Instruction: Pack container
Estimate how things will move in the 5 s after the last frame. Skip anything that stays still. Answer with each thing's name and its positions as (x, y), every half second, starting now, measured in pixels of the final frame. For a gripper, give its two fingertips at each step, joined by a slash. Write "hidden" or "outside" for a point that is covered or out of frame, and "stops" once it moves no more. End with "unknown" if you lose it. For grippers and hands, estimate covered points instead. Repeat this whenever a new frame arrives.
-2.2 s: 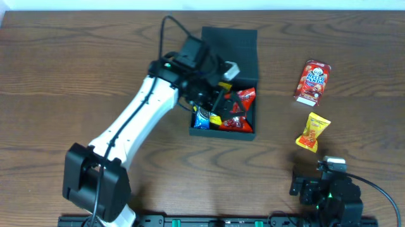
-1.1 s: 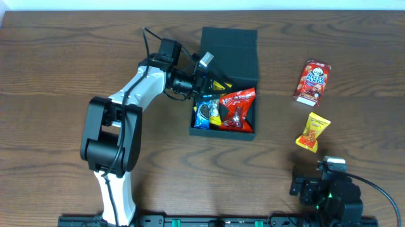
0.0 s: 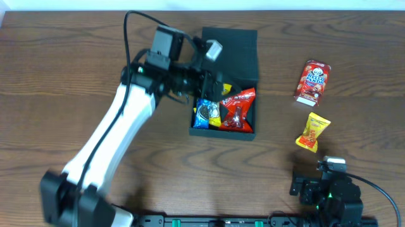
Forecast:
robot's left gripper: (220, 87)/(240, 92) (164, 114)/(196, 122) (120, 160)/(151, 158) (111, 167)/(141, 163) stops
robot's right gripper: (296, 168)/(329, 171) (296, 167)/(329, 170) (296, 167)/(329, 170) (296, 168)/(329, 171) (296, 168)/(329, 171) (296, 168)/(329, 171) (303, 147)/(339, 151) (304, 98)/(342, 102) (316, 74)/(349, 88) (313, 67)/(341, 79) (306, 66)/(333, 76)

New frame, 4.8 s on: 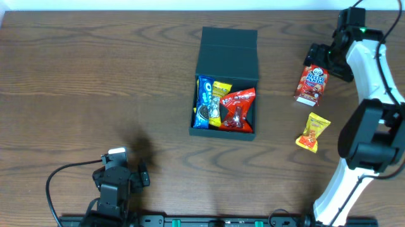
red Hello Panda carton: (313, 83) (313, 83) (311, 83) (308, 83) (306, 82) (297, 82) (270, 87) (243, 92) (224, 98) (221, 106) (220, 107)
robot's right gripper: (310, 64)/(337, 75) (301, 71)/(328, 81) (294, 80)/(320, 89) (297, 82)/(314, 87) (296, 82)/(311, 87) (297, 82)/(307, 85) (297, 70)/(307, 73) (240, 86)/(249, 87) (216, 101)/(224, 102) (216, 108)/(224, 109) (210, 107)/(231, 112)

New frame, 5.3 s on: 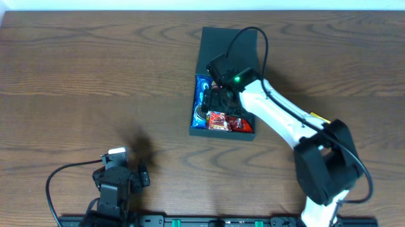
yellow and orange snack packet: (313, 132) (313, 132) (313, 132) (313, 132) (313, 132) (313, 132) (312, 133) (309, 131) (302, 130) (281, 121) (247, 104)
robot's right gripper: (209, 108)/(237, 114) (245, 109)/(278, 119) (279, 131)/(306, 150) (304, 125)/(330, 145) (301, 123)/(327, 138) (299, 126)/(325, 140) (308, 131)/(320, 137) (304, 130)/(309, 132) (300, 132)/(302, 133) (276, 111)/(277, 111) (242, 107)/(243, 107)

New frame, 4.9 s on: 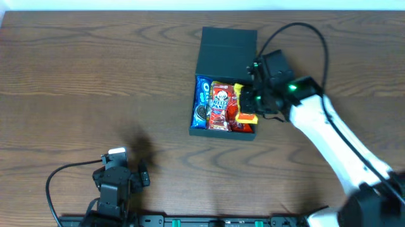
robot's left gripper: (110, 166)/(140, 161) (110, 166)/(140, 161) (110, 166)/(140, 161) (110, 166)/(140, 161) (110, 166)/(140, 161) (110, 166)/(140, 161) (110, 166)/(140, 161) (110, 166)/(140, 161) (139, 157)/(164, 155) (153, 133)/(177, 142) (143, 114)/(173, 115)
robot's right gripper: (242, 105)/(244, 105) (247, 106)/(249, 107) (246, 104)/(249, 104) (232, 101)/(250, 105) (233, 95)/(263, 102) (249, 107)/(282, 115) (261, 136)/(295, 143) (267, 137)/(303, 144) (269, 135)/(305, 143) stops

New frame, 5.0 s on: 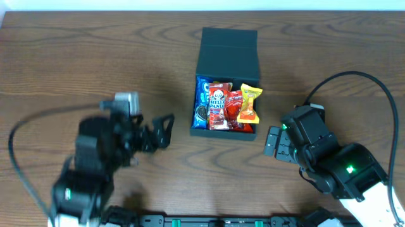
robot's left gripper: (143, 114)/(173, 115) (172, 74)/(200, 75) (149, 27)/(171, 15) (177, 39)/(188, 24) (186, 50)/(202, 37) (187, 49)/(200, 35) (202, 57)/(214, 43) (215, 54)/(226, 42) (215, 60)/(226, 49) (211, 49)/(225, 44) (206, 44)/(223, 44)
robot's right gripper: (271, 137)/(307, 144) (272, 136)/(308, 144) (274, 132)/(310, 141) (274, 132)/(310, 141) (273, 130)/(309, 139) (273, 128)/(308, 138) stops

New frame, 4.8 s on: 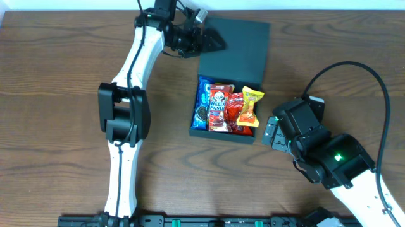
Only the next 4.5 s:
dark green box with hinged lid: (230, 80) (230, 87) (225, 109) (225, 110) (225, 110) (225, 110) (225, 110) (225, 112) stops
robot's left gripper: (208, 52)/(223, 48) (208, 51)/(228, 54) (212, 71)/(234, 80) (189, 74)/(218, 86) (149, 78)/(187, 89) (78, 124)/(126, 122) (86, 142)/(127, 134) (95, 133)/(135, 125) (120, 143)/(155, 138) (150, 145)/(179, 147)
robot's right gripper: (272, 126)/(307, 136) (273, 124)/(308, 134) (273, 121)/(309, 132) (278, 122)/(314, 131) (249, 109)/(283, 112) (241, 114)/(274, 114) (236, 128)/(268, 125) (234, 124)/(266, 123) stops

